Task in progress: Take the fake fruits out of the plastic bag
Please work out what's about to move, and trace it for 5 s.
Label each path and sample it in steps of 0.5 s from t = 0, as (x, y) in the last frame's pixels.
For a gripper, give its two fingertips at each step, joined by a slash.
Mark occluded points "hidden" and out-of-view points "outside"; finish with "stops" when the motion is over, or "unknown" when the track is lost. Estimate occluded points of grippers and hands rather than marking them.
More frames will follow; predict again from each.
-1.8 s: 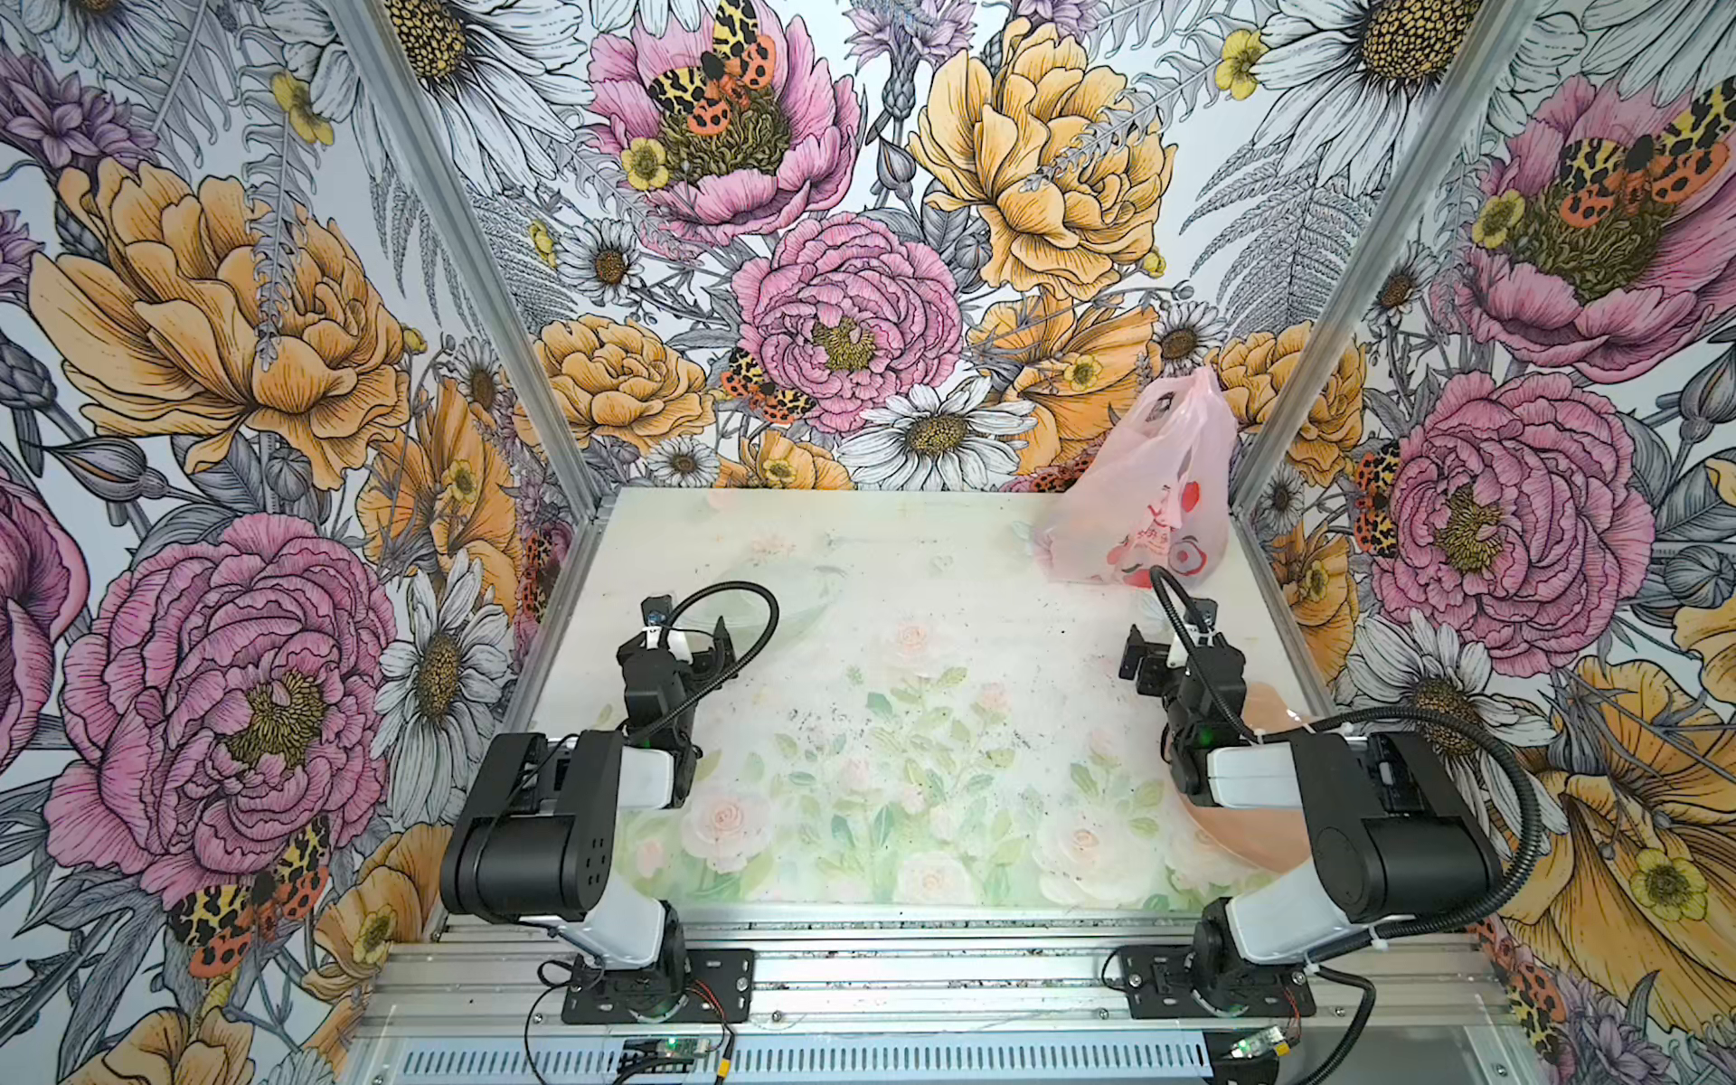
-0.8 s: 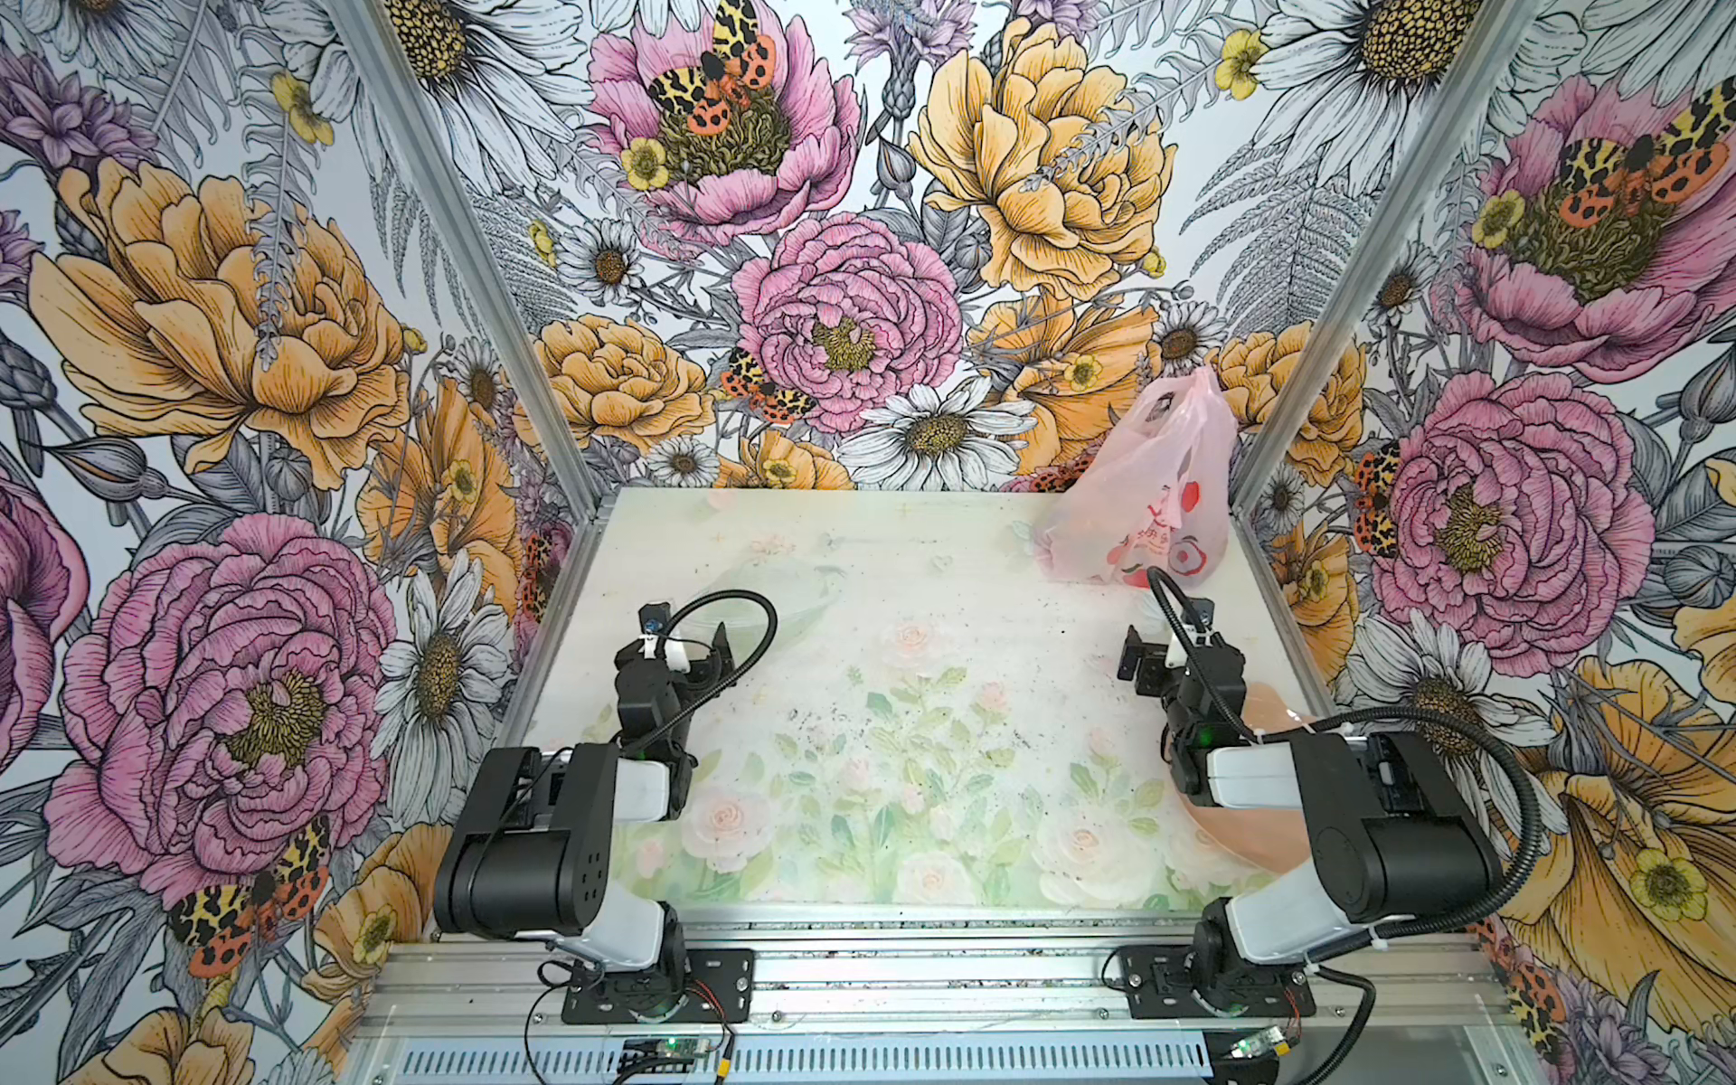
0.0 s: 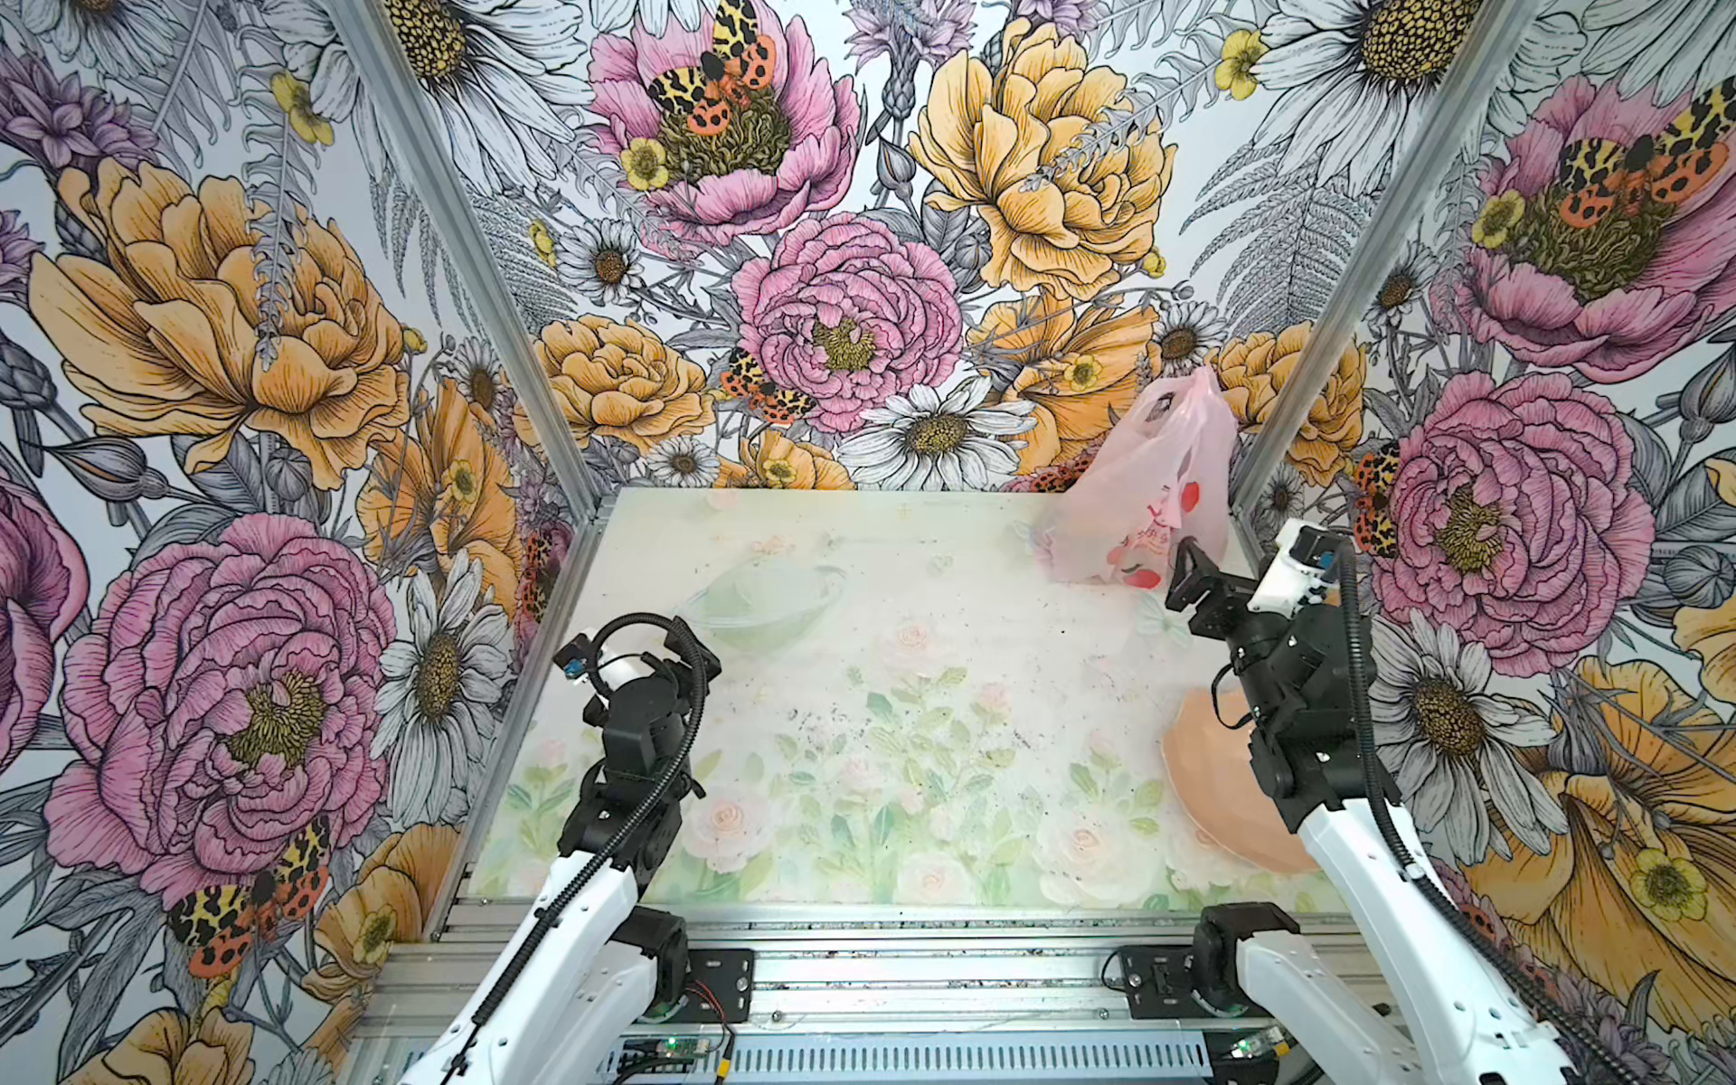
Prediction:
pink plastic bag: (1145, 496) (1144, 496) (1141, 496) (1137, 496) (1116, 501) (1012, 546) (917, 617) (891, 675) (892, 716) stops
robot's left gripper: (624, 666)/(681, 621) (725, 677)/(794, 666) (735, 683)/(805, 678) (734, 687)/(803, 675) (709, 682)/(774, 657) (677, 688)/(734, 647) (700, 652)/(759, 614) (721, 667)/(785, 636) (726, 650)/(792, 621) (816, 651)/(897, 662) (869, 700)/(918, 713)
robot's right gripper: (1185, 542)/(1260, 560) (1194, 470)/(1269, 491) (1196, 381)/(1265, 398) (1167, 395)/(1209, 407) (1143, 404)/(1143, 404) (1018, 421)/(1019, 422) (916, 540)/(917, 540) (872, 624)/(873, 624) (862, 652)/(930, 612) (963, 662)/(1030, 618) (943, 664)/(1011, 632)

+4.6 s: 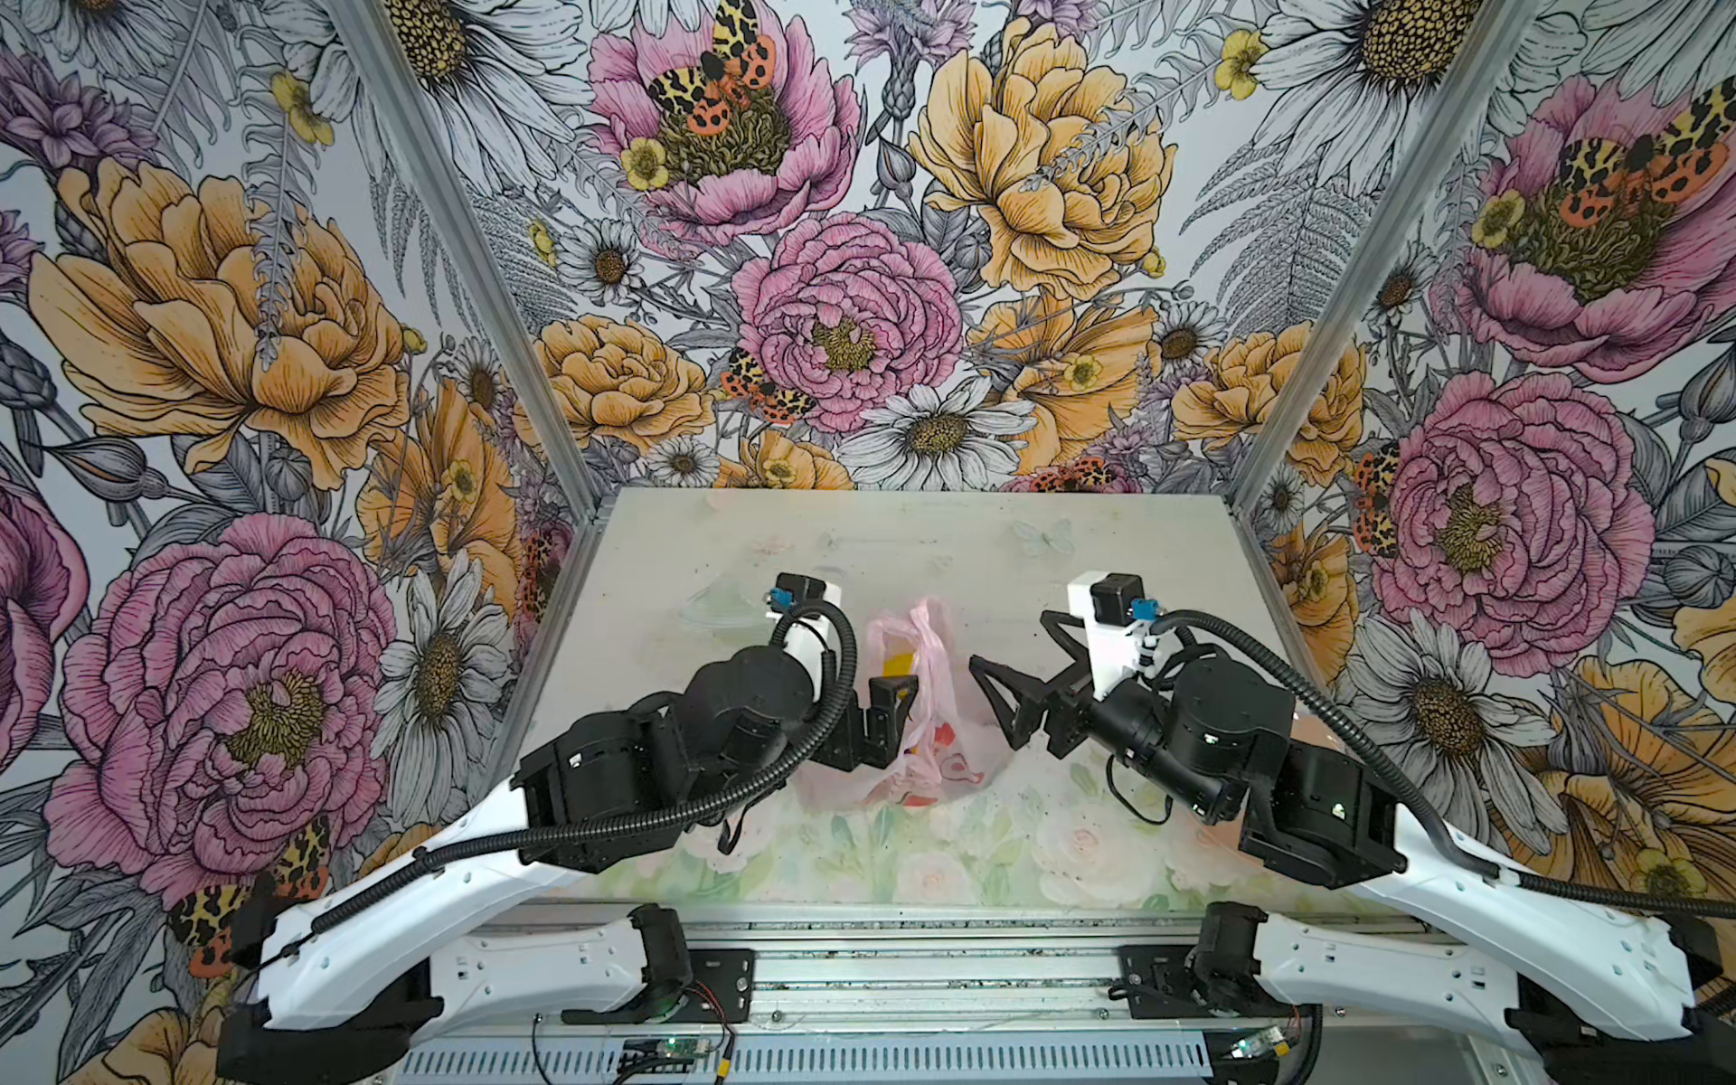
pink plastic bag: (892, 722) (892, 720) (891, 719) (891, 716) (895, 708) (895, 697) (870, 604) (866, 611) (866, 642) stops
yellow banana: hidden hidden (873, 724) (873, 724) hidden hidden hidden (846, 635) (843, 631) (841, 629) hidden
robot's left gripper: (833, 665)/(915, 684) (856, 697)/(897, 706) (823, 693)/(847, 694) (825, 685)/(836, 684) (835, 665)/(840, 664) (819, 628)/(822, 627) (766, 504)/(766, 504) (771, 623)/(771, 623) (742, 685)/(761, 671) (700, 635)/(756, 612) (862, 655)/(912, 654)
robot's right gripper: (971, 661)/(1039, 619) (937, 667)/(1005, 635) (890, 682)/(954, 646) (877, 642)/(943, 613) (866, 609)/(938, 587) (896, 570)/(911, 566) (972, 470)/(973, 470) (973, 559)/(973, 559) (979, 626)/(980, 626) (964, 624)/(965, 624) (964, 622)/(964, 622)

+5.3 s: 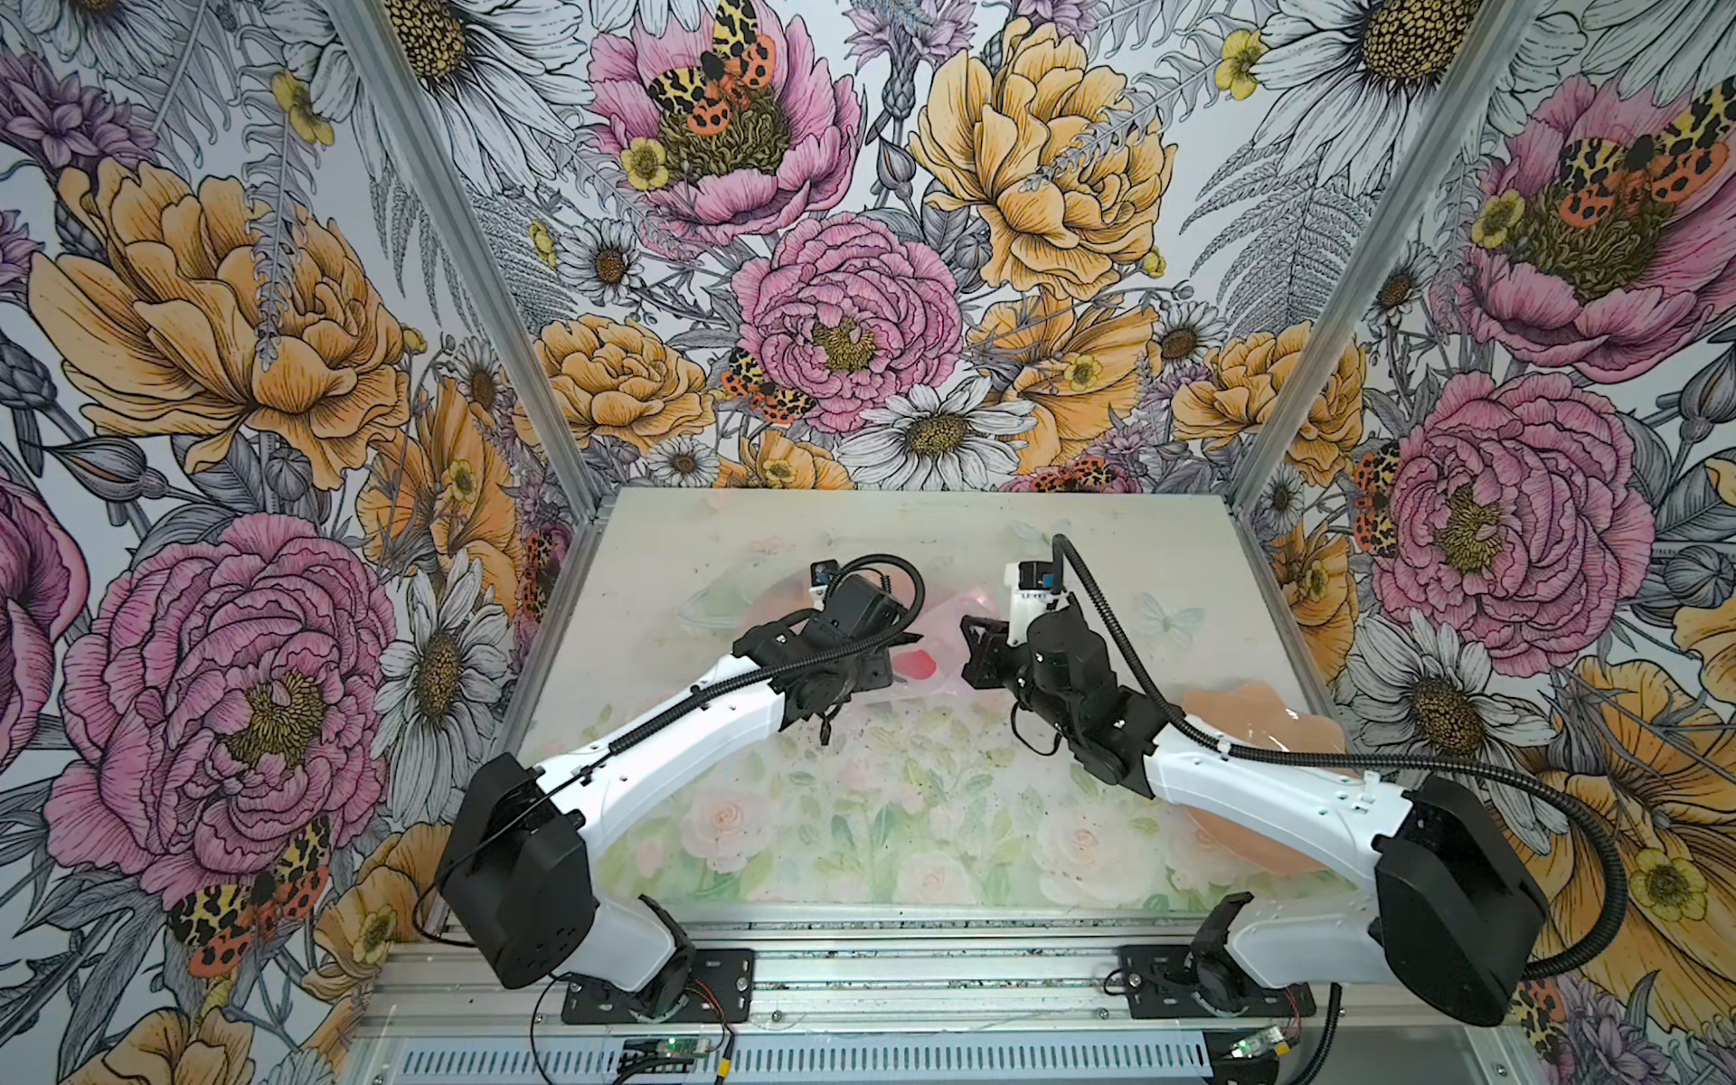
yellow banana: hidden (849, 637) (845, 636) (827, 629) (798, 646) stops
robot's left gripper: (832, 660)/(877, 653) (777, 648)/(826, 635) (771, 650)/(817, 641) (752, 624)/(756, 623) (748, 639)/(748, 639) (748, 633)/(748, 633) (757, 631)/(758, 631) (765, 634)/(765, 634) (747, 644)/(748, 644) (753, 665)/(753, 665) (753, 670)/(753, 670)
robot's right gripper: (963, 622)/(963, 622) (967, 635)/(967, 635) (971, 634)/(971, 634) (995, 639)/(995, 639) (976, 670)/(976, 670) (983, 617)/(1001, 620) (984, 617)/(1053, 612) (903, 654)/(969, 633) (901, 619)/(961, 610) (895, 584)/(949, 581) (909, 600)/(914, 600)

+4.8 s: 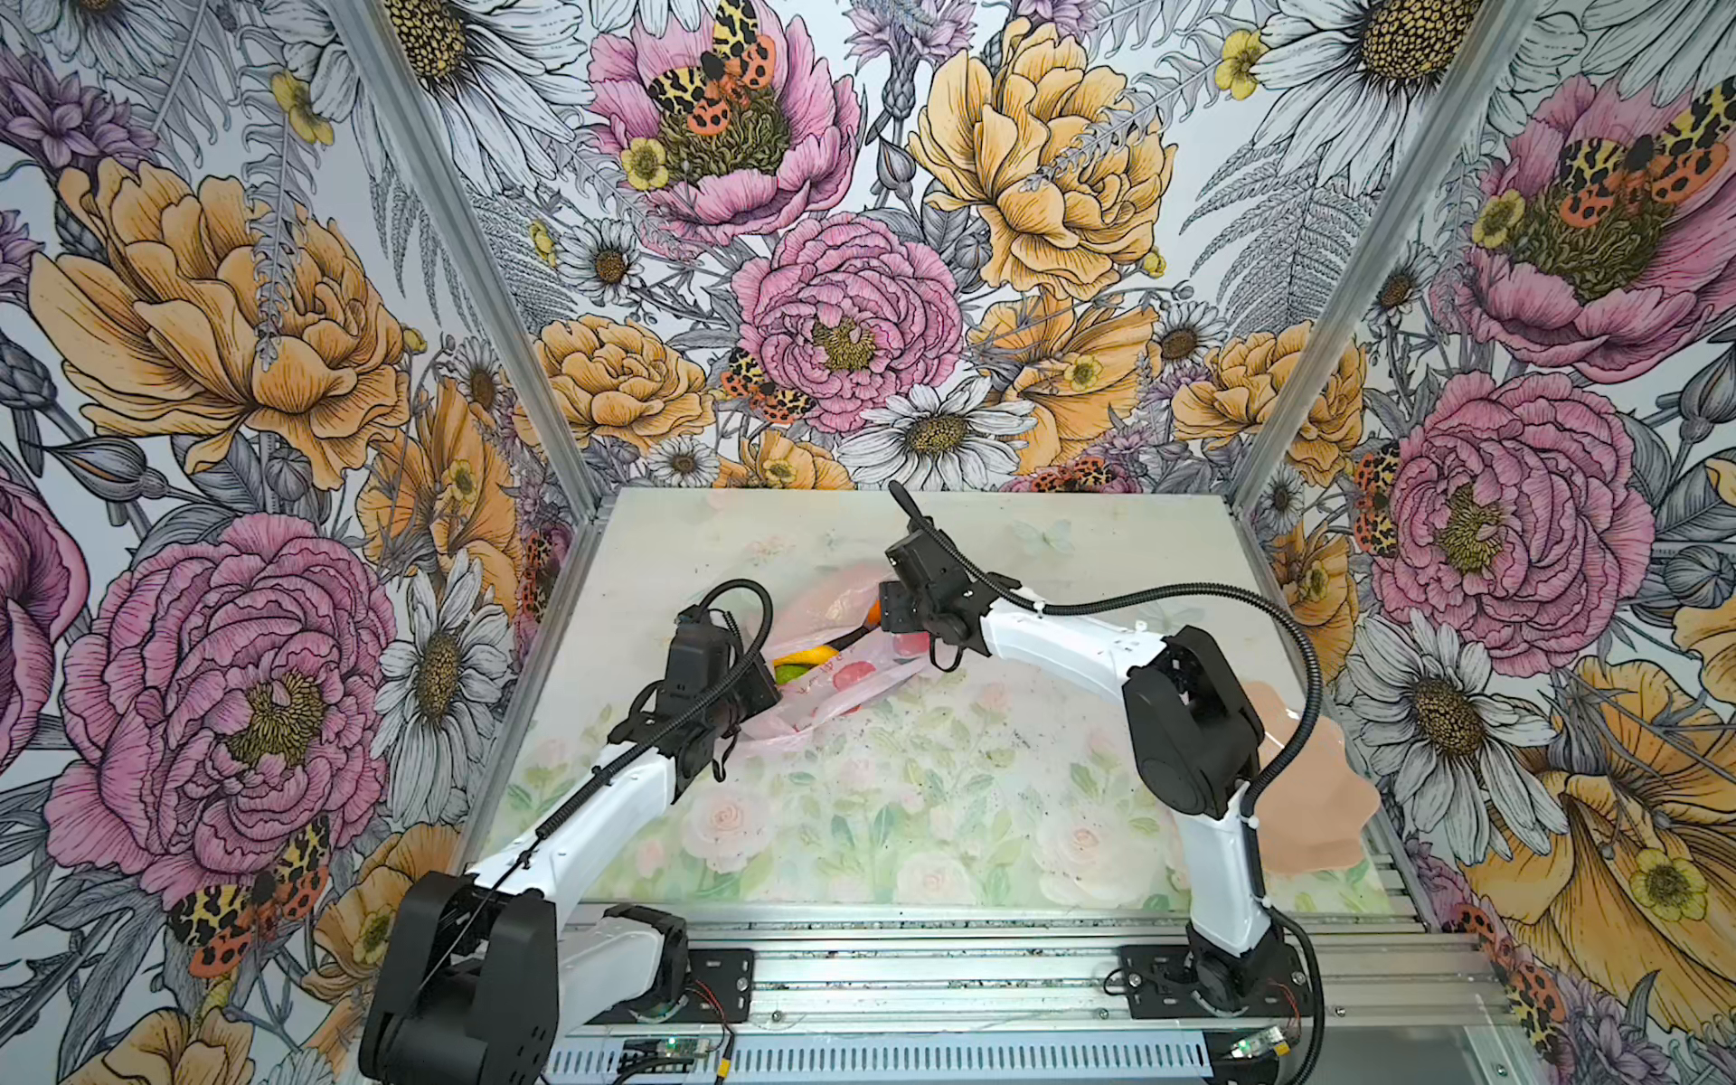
pink plastic bag: (838, 656) (851, 649) (851, 651) (848, 658) (849, 659) (850, 661) (853, 665) (854, 667) (867, 660) (880, 655) (892, 652)
yellow banana: (798, 659) (803, 650) (806, 648) (807, 655) (808, 659) (809, 659) (812, 657) (811, 654) (831, 657) (843, 658) (848, 657)
small orange fruit: (876, 613) (893, 619) (901, 624) (899, 629) (898, 632) (898, 633) (898, 635) hidden hidden hidden (911, 618)
green lime: (789, 673) hidden hidden hidden hidden hidden hidden hidden hidden hidden (841, 681)
robot's left gripper: (765, 674)/(766, 674) (748, 646)/(748, 646) (741, 635)/(765, 616) (706, 653)/(753, 619) (768, 639)/(810, 616) (753, 707)/(792, 674) (766, 705)/(803, 664) (767, 679)/(790, 654) (768, 671)/(769, 671) (792, 687)/(792, 687) (816, 683)/(817, 682)
robot's right gripper: (888, 600)/(932, 597) (922, 604)/(922, 604) (936, 621)/(937, 621) (924, 627)/(925, 627) (923, 631)/(924, 631) (923, 633)/(924, 633) (916, 639)/(917, 639) (919, 649)/(919, 649) (958, 615)/(958, 615) (966, 580)/(969, 583) (961, 599)/(1009, 618)

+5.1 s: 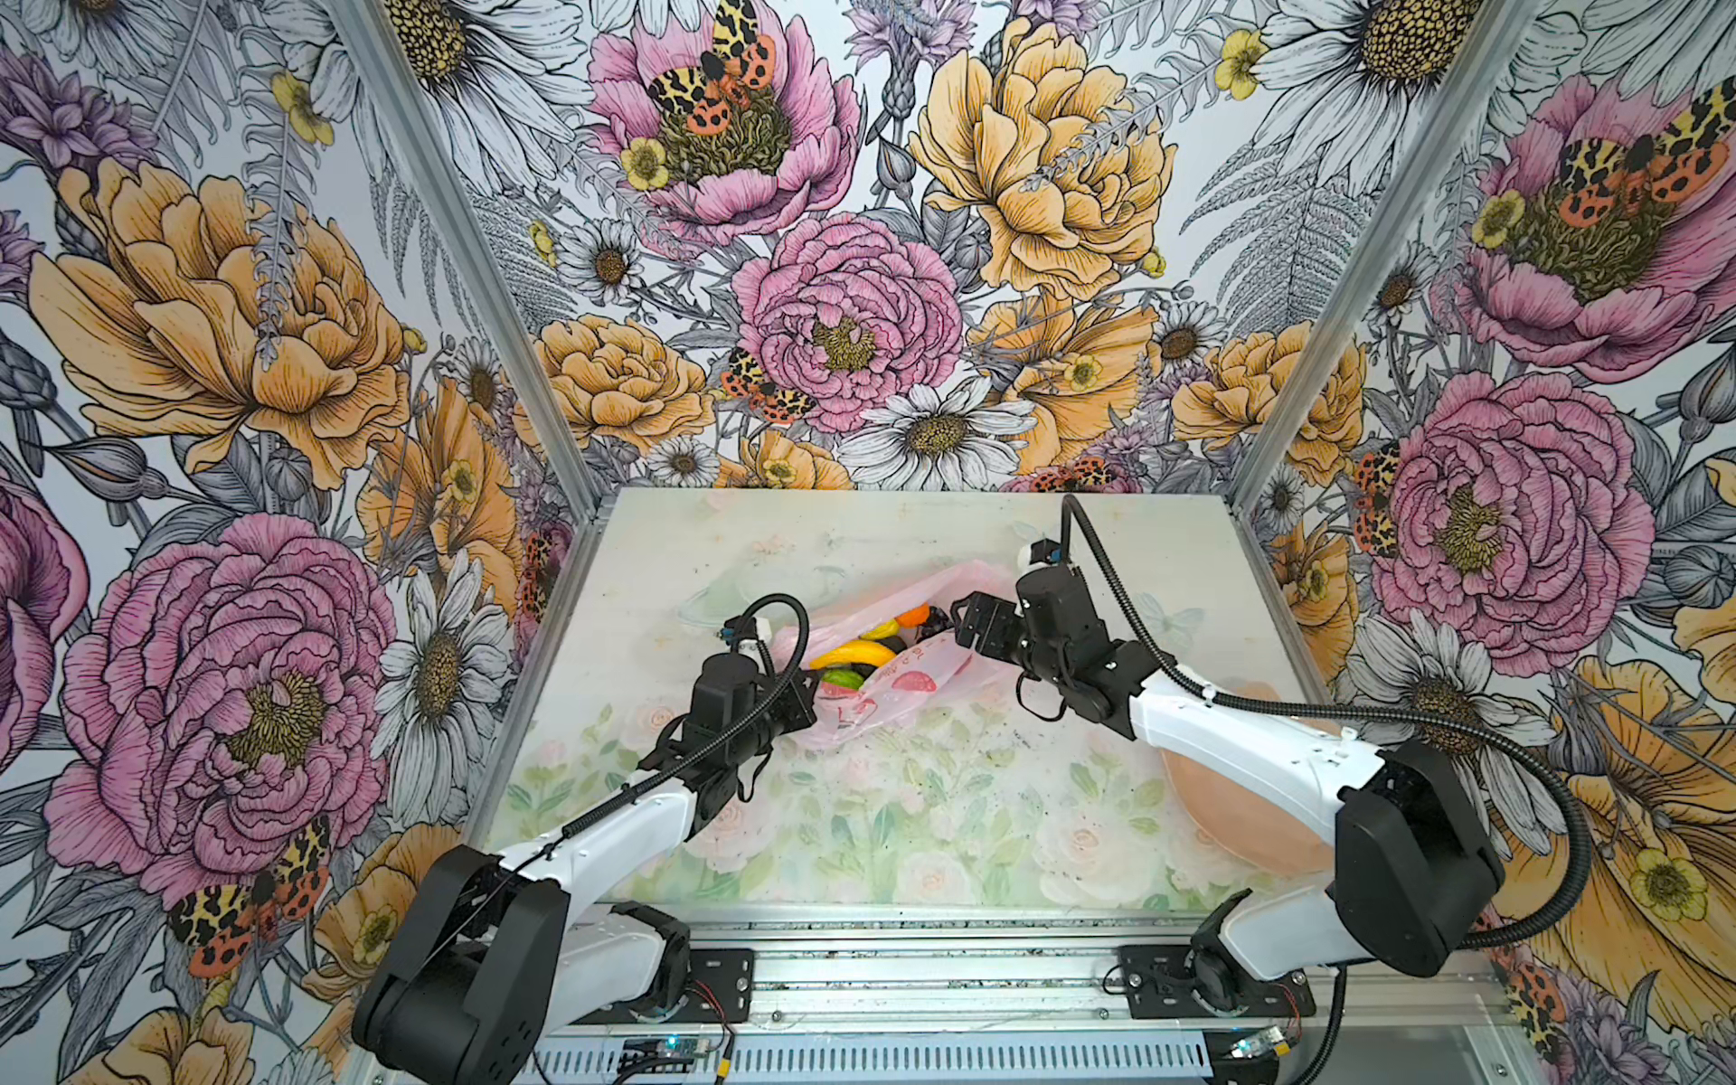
dark grape bunch: (925, 632) (925, 637) (933, 648) stops
robot's left gripper: (819, 677)/(819, 677) (831, 682)/(831, 682) (803, 686)/(807, 684) (770, 672)/(814, 651) (782, 664)/(830, 649) (745, 637)/(745, 637) (791, 625)/(791, 625) (796, 616)/(796, 616) (796, 619)/(797, 619) (770, 638)/(795, 623) (781, 659)/(836, 628)
robot's right gripper: (954, 608)/(1005, 624) (938, 638)/(977, 650) (977, 681)/(977, 681) (977, 681)/(977, 681) (974, 682)/(975, 682) (982, 696)/(982, 696) (952, 686)/(988, 685) (966, 636)/(1021, 625) (973, 585)/(987, 583) (964, 597)/(965, 598) (952, 609)/(954, 609)

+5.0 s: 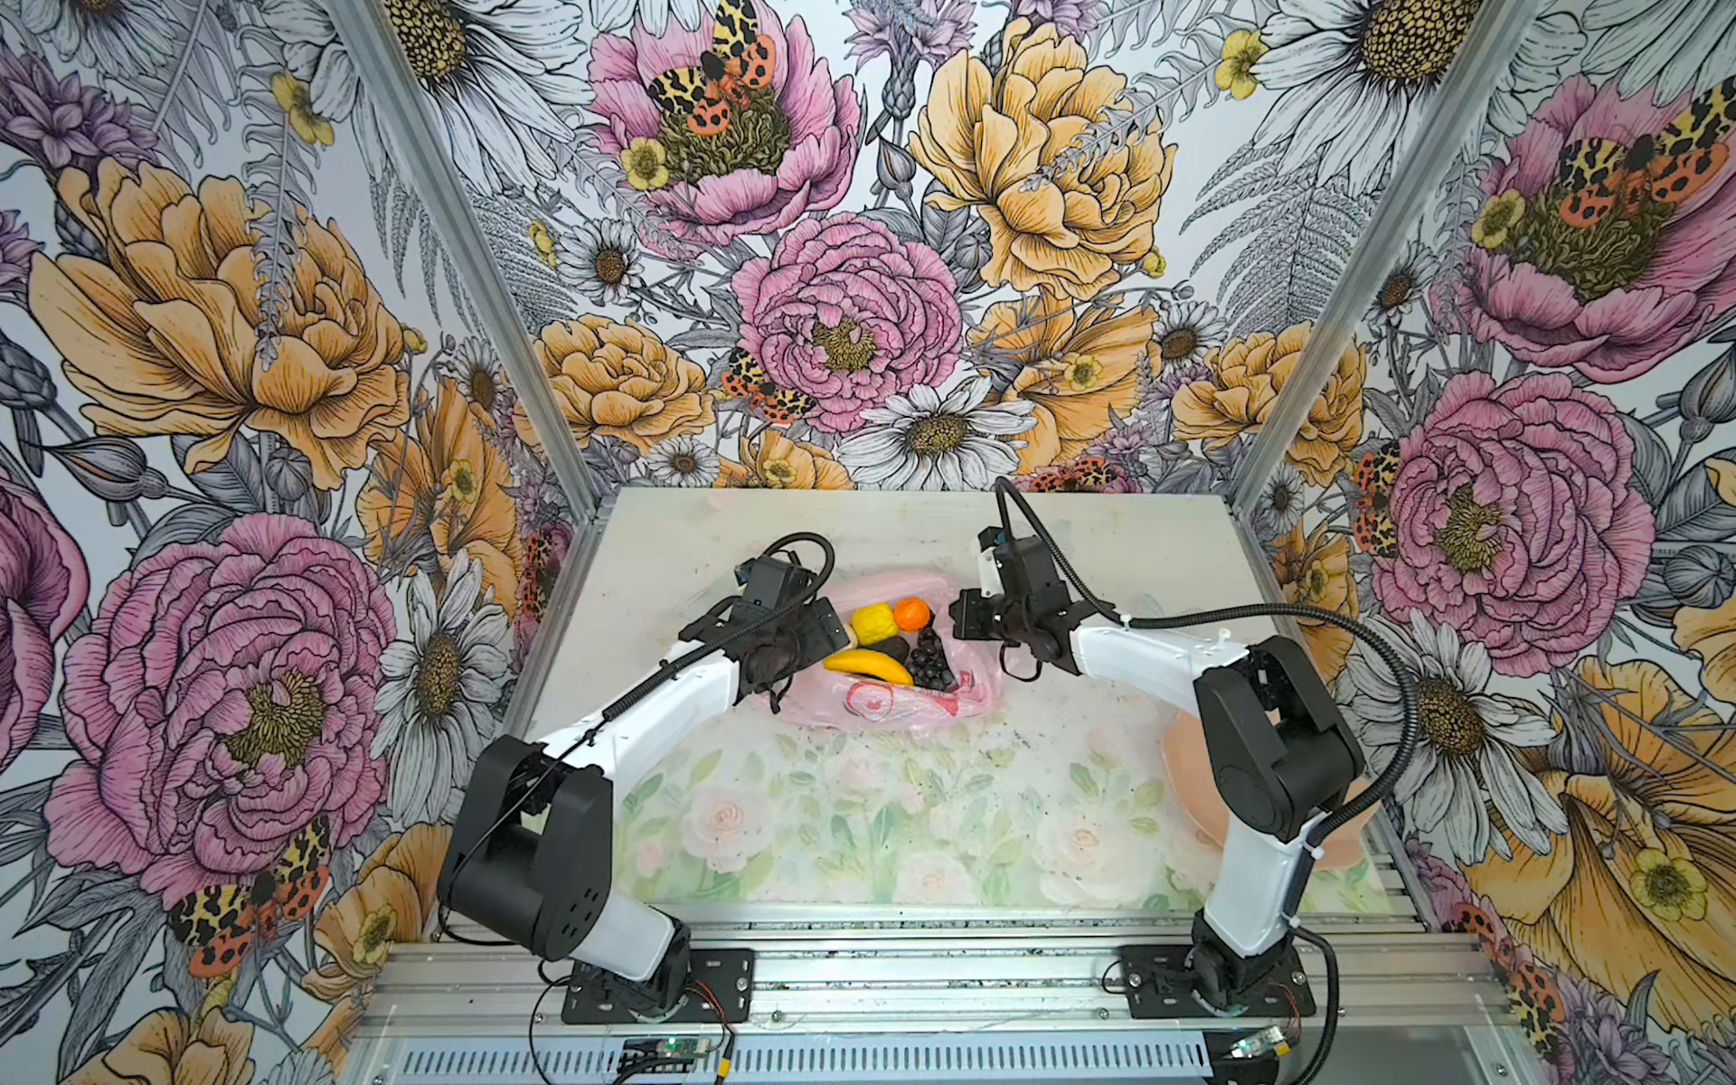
dark grape bunch: (928, 659) (921, 640) (915, 621) (915, 623) (918, 628) stops
robot's left gripper: (781, 659)/(836, 628) (797, 685)/(811, 677) (786, 691)/(786, 690) (806, 675)/(807, 674) (815, 679)/(815, 679) (818, 690)/(818, 690) (811, 717)/(811, 717) (780, 696)/(781, 696) (789, 691)/(790, 691) (796, 698)/(796, 698) (797, 718)/(798, 718)
robot's right gripper: (952, 609)/(954, 609) (970, 605)/(971, 605) (946, 575)/(946, 575) (953, 538)/(997, 548) (931, 610)/(977, 610) (968, 656)/(978, 656) (984, 687)/(984, 687) (962, 663)/(963, 663) (965, 648)/(1002, 649) (936, 623)/(987, 617) (958, 616)/(982, 615)

